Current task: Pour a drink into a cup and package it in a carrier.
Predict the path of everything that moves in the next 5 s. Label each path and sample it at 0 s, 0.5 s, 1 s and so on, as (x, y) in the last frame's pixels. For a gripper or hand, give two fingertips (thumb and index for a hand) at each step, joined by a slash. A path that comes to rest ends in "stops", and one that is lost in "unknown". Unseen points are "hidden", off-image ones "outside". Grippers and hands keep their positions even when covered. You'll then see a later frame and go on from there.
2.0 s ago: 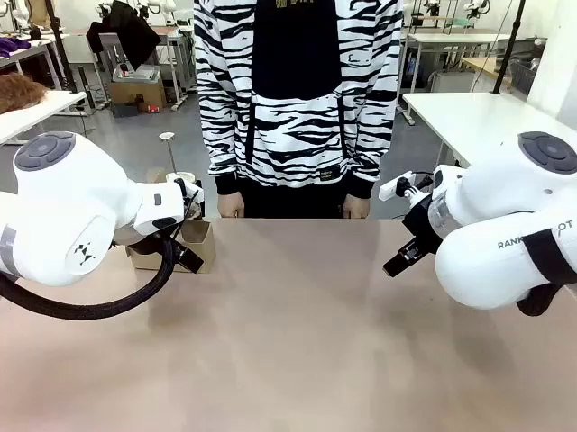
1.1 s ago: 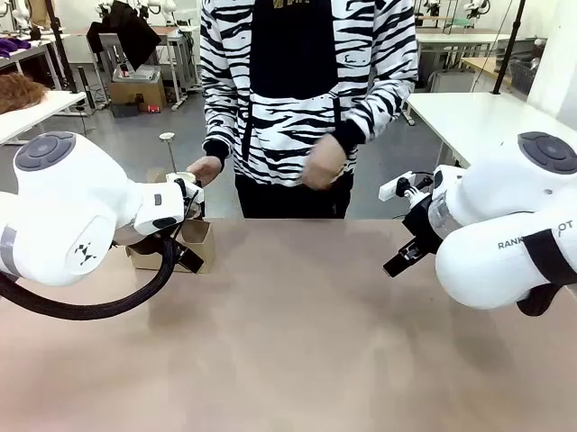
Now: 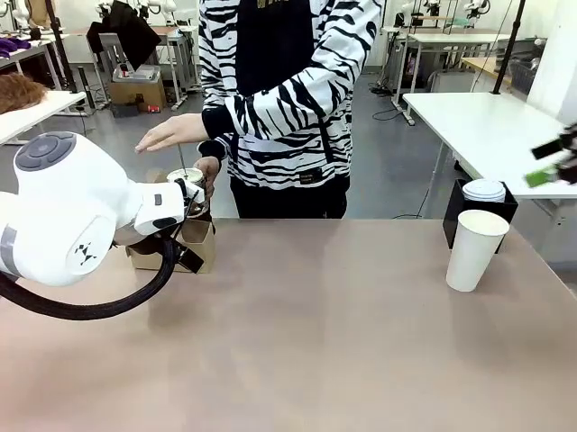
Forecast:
glass French press: (190, 202) (190, 202) (190, 202) (190, 202) (190, 202) (190, 202) (190, 202) (190, 202) (190, 202) (211, 185) (235, 139)
hand on the left: (196, 169)/(205, 187) (196, 167)/(206, 186) (196, 167)/(206, 186) (196, 167)/(206, 186) (196, 167)/(206, 186) (196, 168)/(206, 186) (197, 168)/(206, 186) (197, 168)/(206, 186) (197, 168)/(206, 186) (215, 149)/(211, 162) (222, 110)/(219, 123)
hand on the right: (155, 148)/(135, 150) (158, 160)/(140, 163) (159, 163)/(142, 167) (160, 165)/(143, 170) (161, 166)/(144, 171) (164, 169)/(146, 174) (170, 174)/(151, 177) (177, 178)/(157, 174) (175, 177)/(157, 166) (255, 160)/(250, 166) (233, 105)/(211, 102)
robot's right gripper: (528, 155)/(519, 178) (548, 171)/(549, 194) (562, 183)/(560, 204) (575, 233)/(575, 257) (517, 253)/(515, 274) (526, 252)/(523, 273) (499, 242)/(492, 260) (477, 240)/(470, 257) (460, 237)/(455, 254) (451, 232)/(447, 248) (451, 233)/(447, 248)

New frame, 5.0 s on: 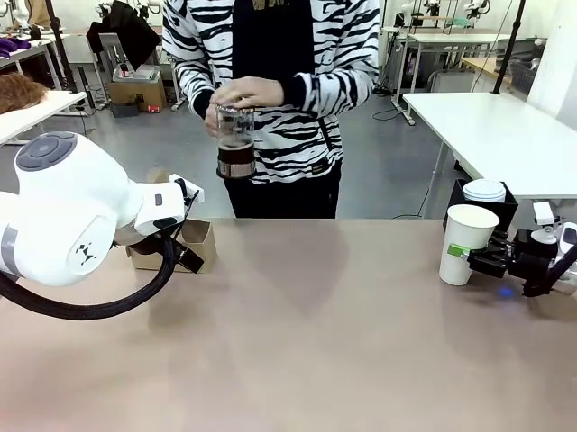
glass French press: (235, 139) (235, 121) (240, 121) (268, 129) (305, 142) (319, 148) (318, 152) stops
white paper cup: (466, 244) (466, 221) (404, 192) (359, 189) (351, 197) stops
hand on the left: (222, 110)/(219, 123) (218, 92)/(218, 105) (221, 90)/(222, 104) (250, 99)/(250, 113) (291, 111)/(289, 124) (316, 114)/(310, 129) (331, 117)/(320, 130) (340, 121)/(324, 131) (343, 121)/(327, 129) (339, 121)/(325, 129) (321, 125)/(314, 137)
hand on the right: (233, 105)/(211, 102) (221, 85)/(204, 89) (226, 81)/(209, 87) (261, 90)/(246, 93) (306, 98)/(303, 100) (327, 101)/(338, 113) (335, 106)/(348, 128) (338, 111)/(350, 135) (338, 110)/(351, 136) (337, 109)/(351, 134) (328, 106)/(339, 130)
robot's right gripper: (451, 233)/(447, 248) (454, 217)/(450, 232) (396, 170)/(389, 180) (344, 180)/(336, 188) (343, 188)/(335, 197) stops

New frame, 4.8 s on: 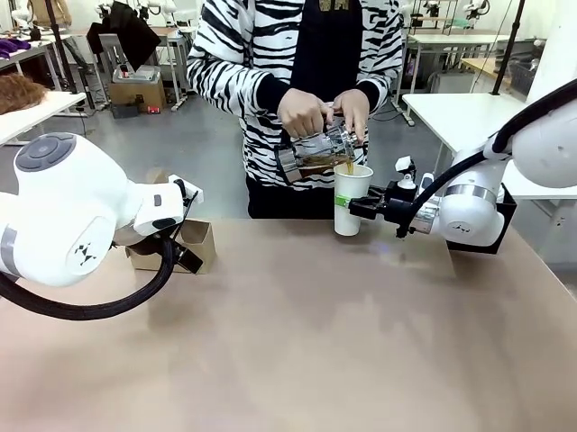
glass French press: (316, 153) (316, 160) (257, 174) (207, 190) (189, 199) stops
white plastic lid: hidden hidden hidden hidden hidden hidden hidden hidden hidden (379, 121) (353, 168)
hand on the left: (331, 121)/(321, 131) (307, 131)/(303, 145) (254, 139)/(249, 153) (208, 153)/(204, 167) (192, 164)/(184, 173) (203, 183)/(191, 188) (232, 218)/(225, 227) (265, 216)/(259, 226) (300, 215)/(298, 226) (321, 224)/(329, 236) (335, 226)/(338, 235)
hand on the right: (334, 108)/(348, 132) (318, 104)/(326, 126) (262, 127)/(251, 137) (212, 151)/(191, 153) (200, 158)/(182, 156) (258, 165)/(250, 164) (388, 178)/(399, 183) (460, 166)/(478, 172) (461, 162)/(475, 175) (370, 121)/(385, 134) (340, 169)/(350, 180)

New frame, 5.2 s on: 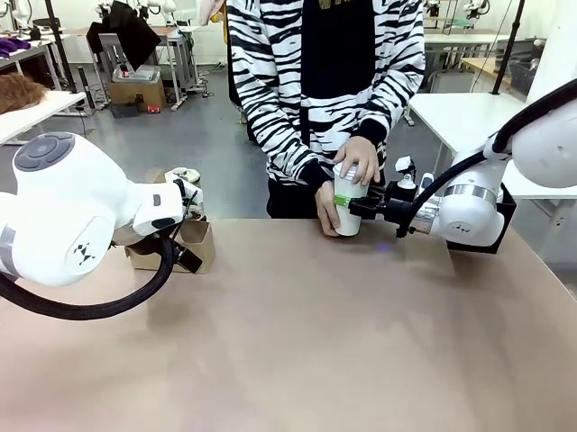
glass French press: (188, 202) (188, 202) (188, 202) (188, 202) (188, 202) (188, 202) (198, 199) (255, 193) (320, 169) (382, 135) (432, 108)
white paper cup: (351, 200) (351, 200) (351, 200) (351, 200) (351, 200) (351, 198) (354, 160) (370, 124) (379, 110) (382, 109) (385, 109)
white plastic lid: (353, 169) (353, 171) (353, 170) (353, 170) (353, 170) (353, 168) (358, 126) (375, 77) (384, 57) (388, 55) (390, 54)
hand on the left: (337, 226)/(339, 235) (338, 225)/(336, 234) (317, 212)/(316, 225) (271, 214)/(266, 225) (227, 212)/(223, 220) (197, 180)/(188, 185) (204, 166)/(206, 175) (251, 162)/(251, 176) outside outside outside
hand on the right: (334, 160)/(342, 176) (333, 166)/(341, 179) (361, 136)/(372, 149) (359, 170)/(367, 180) (360, 194)/(365, 203) (369, 202)/(373, 211) (374, 209)/(371, 216) (366, 199)/(365, 205) outside outside outside
robot's right gripper: (343, 191)/(335, 199) (343, 191)/(335, 199) (343, 191)/(335, 199) (343, 191)/(335, 199) (343, 191)/(335, 199) (343, 191)/(335, 200) (345, 152)/(337, 161) (354, 112)/(346, 121) (372, 92)/(365, 100) (369, 102)/(362, 110) (369, 101)/(362, 109)

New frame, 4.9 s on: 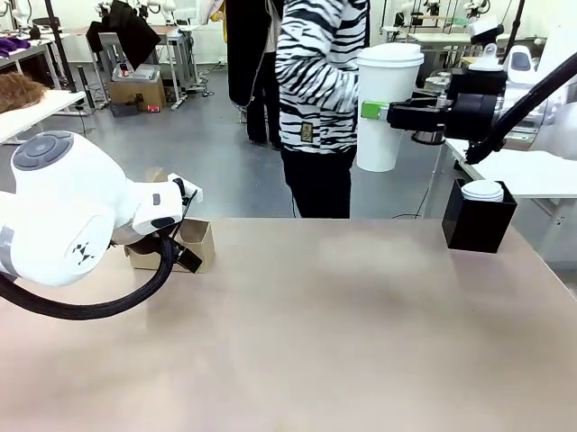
cardboard cup carrier: (170, 236) (170, 236) (170, 236) (170, 236) (170, 236) (170, 236) (170, 236) (170, 236) (171, 237) (173, 237) (191, 219)
white lidded paper cup: hidden hidden hidden (143, 225) (143, 225) (143, 225) (143, 225) (143, 225) (144, 225) (146, 224) (160, 205)
hand on the left: outside outside outside outside outside outside outside outside (333, 131)/(330, 137) (292, 134)/(289, 140) (278, 140)/(275, 145)
robot's left gripper: (198, 270)/(167, 250) (194, 256)/(162, 237) (172, 206)/(136, 188) (180, 181)/(142, 169) (186, 182)/(148, 173) (185, 182)/(147, 174) (179, 187)/(152, 182) (174, 188)/(158, 185) (163, 187)/(162, 187) (163, 188)/(162, 188) (177, 165)/(176, 165)

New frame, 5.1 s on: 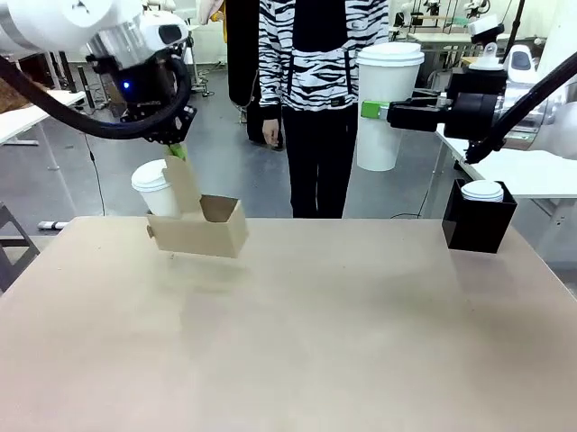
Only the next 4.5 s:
white paper cup: (385, 109) (385, 109) (385, 109) (385, 109) (385, 109) (385, 109) (383, 111) (363, 134) (339, 164) (338, 170)
white plastic lid: (390, 54) (390, 54) (390, 54) (390, 54) (390, 54) (390, 54) (389, 56) (368, 82) (341, 116) (341, 122)
cardboard cup carrier: (196, 214) (233, 244) (261, 274) (267, 287) (269, 291) stops
white lidded paper cup: (164, 201) (202, 231) (231, 261) (239, 275) (242, 280) stops
hand on the left: (277, 141)/(274, 147) (275, 145)/(272, 152) outside (233, 182)/(231, 189) outside outside (243, 216)/(237, 224) (243, 217)/(236, 226) (244, 218)/(237, 227) (259, 216)/(252, 226)
hand on the right: outside outside (351, 164)/(352, 170) (345, 169)/(346, 175) (362, 179)/(362, 184) (371, 193)/(370, 199) (364, 201)/(365, 207) (359, 207)/(360, 213) (359, 213)/(358, 219) (366, 212)/(366, 218)
robot's left gripper: (180, 158)/(179, 158) (220, 168)/(219, 168) (256, 210)/(255, 210) (265, 230)/(264, 230) (275, 238)/(274, 238) (279, 237)/(271, 237) (298, 231)/(253, 232) (263, 191)/(217, 188) (153, 174)/(127, 154) (165, 179)/(137, 160)
robot's right gripper: (369, 100)/(362, 108) (369, 100)/(362, 108) (369, 100)/(362, 108) (369, 100)/(362, 108) (369, 100)/(362, 108) (369, 100)/(362, 108) (369, 100)/(362, 108) (344, 124)/(347, 128) (315, 162)/(323, 172) (317, 164)/(328, 173)

